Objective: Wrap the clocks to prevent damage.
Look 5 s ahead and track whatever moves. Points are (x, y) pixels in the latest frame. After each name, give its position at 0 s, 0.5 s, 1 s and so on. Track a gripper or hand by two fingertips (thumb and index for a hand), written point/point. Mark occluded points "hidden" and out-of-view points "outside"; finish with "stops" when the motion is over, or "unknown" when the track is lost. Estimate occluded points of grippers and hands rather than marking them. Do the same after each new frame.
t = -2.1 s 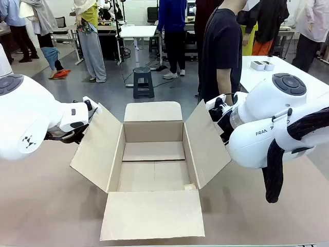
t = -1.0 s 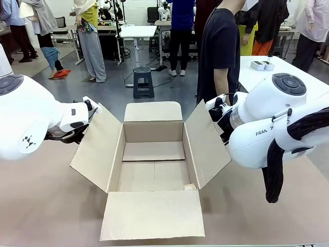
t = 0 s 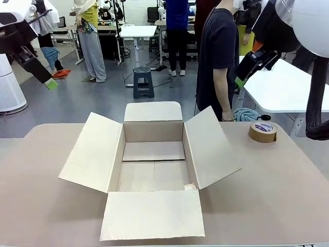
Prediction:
small white clock: hidden hidden hidden hidden (267, 65) hidden hidden hidden hidden hidden (289, 80)
clear bubble wrap sheet: (272, 82) (272, 82) (272, 82) (272, 82) (272, 82) (273, 82) (276, 83) (279, 83) stops
hand on the left: (233, 119)/(230, 126) (236, 105)/(228, 109) (262, 71)/(265, 71) (266, 65)/(271, 66) (271, 65)/(275, 68) (281, 70)/(286, 72) (296, 82)/(300, 85) (318, 84)/(322, 87) (324, 89)/(325, 93) (301, 80)/(306, 83) (293, 89)/(297, 93)
hand on the right: outside outside outside outside outside outside (283, 76)/(289, 77) outside (294, 67)/(301, 66) (283, 62)/(288, 61) (263, 71)/(268, 71)
robot's left gripper: (53, 86)/(37, 70) (55, 90)/(39, 73) (48, 82)/(42, 66) (39, 76)/(35, 66) (20, 62)/(23, 62) (4, 70)/(15, 66) (10, 80)/(22, 65) (10, 81)/(22, 67) (10, 80)/(22, 66) (15, 79)/(23, 69) (20, 76)/(23, 73)
robot's right gripper: (266, 68)/(240, 83) (264, 71)/(239, 86) (264, 67)/(248, 76) (269, 54)/(255, 58) (268, 48)/(259, 52) (261, 63)/(261, 74) (279, 67)/(282, 79) (279, 68)/(281, 80) (280, 69)/(283, 82) (281, 71)/(283, 81) (287, 73)/(288, 75)

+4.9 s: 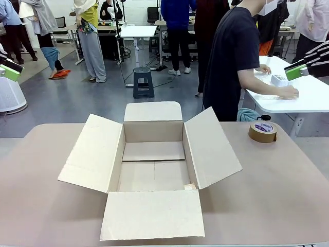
hand on the left: (295, 91)/(299, 95) (284, 82)/(288, 84) (297, 86)/(299, 89) (296, 87)/(297, 94) (287, 81)/(288, 89) (296, 79)/(302, 84) outside outside outside outside outside
hand on the right: (266, 72)/(270, 73) (254, 67)/(258, 66) (263, 69)/(268, 68) (271, 71)/(278, 71) (271, 69)/(278, 69) outside outside outside outside outside outside
robot's left gripper: (21, 76)/(22, 74) (20, 73)/(20, 73) (18, 71)/(18, 71) (25, 73)/(25, 73) (75, 93)/(75, 93) (78, 98)/(78, 98) (84, 110)/(84, 109) (86, 138)/(86, 138) (93, 141)/(93, 141) (91, 153)/(91, 153) (87, 161)/(87, 161)
robot's right gripper: (287, 73)/(287, 75) (290, 75)/(290, 75) (292, 75)/(292, 75) (283, 76)/(283, 76) (222, 97)/(222, 97) (221, 96)/(221, 96) (225, 120)/(224, 120) (224, 136)/(223, 136) (214, 136)/(213, 137) (214, 137)/(214, 137) (215, 145)/(214, 145)

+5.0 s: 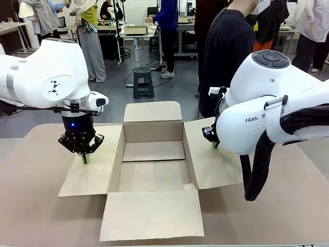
small white clock: hidden hidden hidden hidden hidden hidden hidden (188, 81) (166, 96) (155, 135) (153, 165)
small white clock: hidden hidden hidden hidden hidden hidden hidden (189, 77) (167, 88) (156, 123) (154, 150)
clear bubble wrap sheet: hidden hidden hidden hidden hidden hidden (224, 77) (189, 74) (167, 86) (157, 121) (156, 151)
hand on the left: outside outside outside outside outside outside (215, 73)/(218, 80) (174, 73)/(175, 81) (153, 83)/(150, 93) (145, 97)/(136, 109) (139, 96)/(135, 105)
hand on the right: outside outside outside outside outside outside outside (201, 73)/(201, 82) (183, 84)/(184, 94) (173, 95)/(180, 107) (169, 90)/(175, 102)
robot's left gripper: (87, 161)/(87, 161) (91, 161)/(91, 161) (92, 166)/(92, 166) stops
robot's right gripper: (215, 145)/(214, 145) (218, 155)/(218, 155) (221, 163)/(220, 163) stops

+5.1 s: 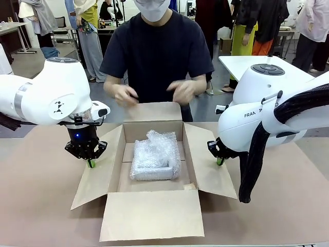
hand on the left: (137, 96)/(135, 104) (127, 122)/(125, 128) (126, 122)/(125, 128) (125, 122)/(125, 128) (133, 105)/(131, 111) (141, 96)/(140, 102) (138, 111)/(137, 124) (135, 126)/(134, 146) (133, 139)/(132, 163) (138, 126)/(134, 142) (138, 114)/(135, 120)
hand on the right: (168, 89)/(174, 101) (189, 122)/(191, 129) (189, 122)/(192, 129) (183, 119)/(186, 126) (172, 98)/(178, 107) (158, 118)/(163, 121) (158, 121)/(164, 125) (157, 124)/(166, 128) (156, 131)/(169, 138) (156, 142)/(176, 161) (160, 142)/(178, 163)
robot's left gripper: (92, 166)/(92, 166) (93, 163)/(93, 163) (66, 135)/(66, 135) (38, 120)/(38, 120) (32, 126)/(32, 126) (23, 127)/(23, 127) stops
robot's right gripper: (220, 163)/(220, 163) (218, 156)/(218, 156) (250, 132)/(250, 132) (283, 130)/(283, 130) (283, 131)/(283, 131) (289, 135)/(289, 135) stops

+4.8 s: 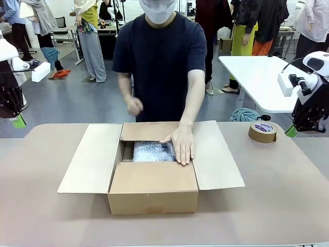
brown cardboard box: (153, 166) (153, 166) (153, 166) (153, 166) (153, 166) (153, 166) (153, 166) (153, 166) (153, 164) (157, 162) (165, 163)
hand on the left: (142, 108)/(139, 113) (131, 124)/(130, 130) (130, 125)/(129, 131) (130, 126)/(128, 132) (135, 126)/(134, 132) (137, 126)/(135, 132) (137, 126)/(135, 132) (136, 126)/(134, 132) stops
robot's left gripper: (22, 127)/(22, 127) (22, 127)/(22, 127) (35, 137)/(35, 137) (43, 150)/(43, 150) (43, 148)/(43, 148) (66, 154)/(66, 153) (75, 162)/(75, 161) (82, 158)/(82, 157) (86, 152)/(86, 152) (97, 142)/(97, 142) (111, 142)/(111, 142)

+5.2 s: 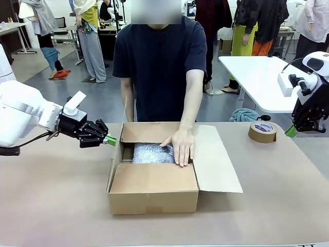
hand on the left: (134, 126)/(132, 132) (134, 126)/(132, 132) (134, 126)/(132, 132) (133, 126)/(131, 132) (130, 126)/(128, 132) (126, 127)/(125, 133) (126, 127)/(124, 133) (131, 127)/(130, 133) (137, 127)/(135, 133) stops
hand on the right: (160, 146)/(177, 164) (160, 146)/(177, 164) (160, 146)/(176, 165) (163, 139)/(175, 156) (176, 127)/(180, 138) (191, 123)/(194, 129) (190, 123)/(192, 130) (193, 124)/(194, 131) (196, 125)/(197, 131) stops
robot's left gripper: (117, 143)/(117, 143) (124, 139)/(124, 139) (129, 145)/(129, 145) stops
robot's right gripper: (291, 135)/(291, 135) (291, 135)/(291, 135) (291, 135)/(291, 135) (291, 135)/(291, 135) (291, 135)/(291, 135) (291, 135)/(291, 135) (287, 132)/(287, 132) (260, 128)/(260, 128) (248, 139)/(248, 140) (247, 140)/(247, 140) (234, 150)/(234, 150)

